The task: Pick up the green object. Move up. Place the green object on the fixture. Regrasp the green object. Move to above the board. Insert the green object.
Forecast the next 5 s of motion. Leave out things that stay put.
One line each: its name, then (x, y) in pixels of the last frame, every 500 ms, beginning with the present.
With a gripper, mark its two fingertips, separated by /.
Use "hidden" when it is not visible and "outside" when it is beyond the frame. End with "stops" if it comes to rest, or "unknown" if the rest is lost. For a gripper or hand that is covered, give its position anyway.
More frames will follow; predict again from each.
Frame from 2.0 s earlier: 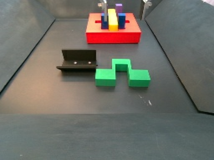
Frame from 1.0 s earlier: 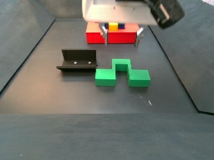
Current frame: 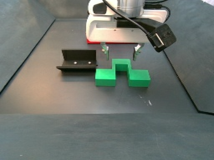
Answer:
green arch-shaped block: (122, 73) (123, 74) (124, 74) (125, 73) (124, 72) (124, 72) (126, 62) (118, 53) (106, 46) (96, 40) (86, 39)
gripper: (107, 58)/(132, 59) (109, 63)/(133, 64) (110, 65)/(133, 65) (118, 65)/(128, 65) (117, 64)/(127, 64) (118, 64)/(128, 64) (118, 53)/(129, 54) (112, 45)/(123, 45) (101, 34)/(113, 36) (92, 25)/(104, 29) (81, 23)/(93, 26)

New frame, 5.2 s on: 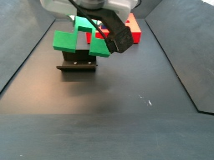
green arch-shaped block: (83, 38) (78, 46) (77, 50) (74, 51) (73, 54) (74, 54) (75, 53) (74, 55) stops
gripper: (78, 24)/(90, 27) (73, 31)/(84, 33) (72, 35)/(83, 36) (70, 36)/(81, 37) (69, 40)/(80, 41) (69, 38)/(81, 39) (67, 37)/(79, 37) (68, 39)/(79, 39) (58, 35)/(84, 35) (50, 16)/(79, 18) (49, 15)/(78, 16)

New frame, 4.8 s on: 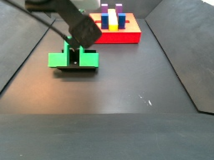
gripper: (49, 13)/(78, 15) (49, 17)/(78, 17) (48, 20)/(76, 17) (48, 21)/(77, 16) (50, 22)/(78, 18) (51, 20)/(77, 17) (51, 15)/(78, 16) (57, 10)/(83, 15) (59, 24)/(83, 26) (57, 24)/(82, 27) (61, 23)/(85, 26)

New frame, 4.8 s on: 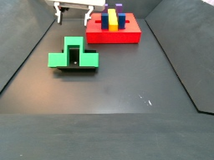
green arch-shaped block: (74, 55) (74, 55) (74, 55) (74, 55) (74, 55) (74, 55) (74, 55) (74, 55) (73, 54) (70, 54) (68, 53)
gripper: (60, 23)/(84, 26) (60, 23)/(85, 26) (59, 27)/(84, 29) (60, 28)/(84, 30) (61, 31)/(86, 33) (61, 35)/(86, 37) (62, 36)/(86, 38) (61, 38)/(85, 40) (59, 41)/(83, 43) (56, 44)/(80, 46) (63, 44)/(73, 44)

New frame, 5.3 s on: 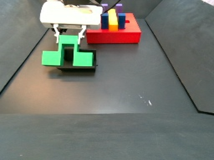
green arch-shaped block: (68, 53) (68, 53) (64, 39) (55, 7) hidden hidden hidden hidden hidden hidden hidden
gripper: (63, 44)/(73, 44) (63, 43)/(74, 44) (60, 36)/(71, 36) outside outside outside outside outside outside outside outside

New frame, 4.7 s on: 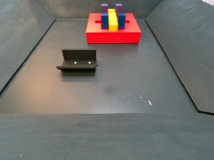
green arch-shaped block: hidden hidden hidden hidden (112, 1) (112, 4) (113, 6) (114, 7) (112, 11) (111, 12) (112, 13)
gripper: outside outside outside outside outside outside outside outside (107, 4)/(115, 4) (106, 4)/(114, 4) (108, 6)/(116, 6)

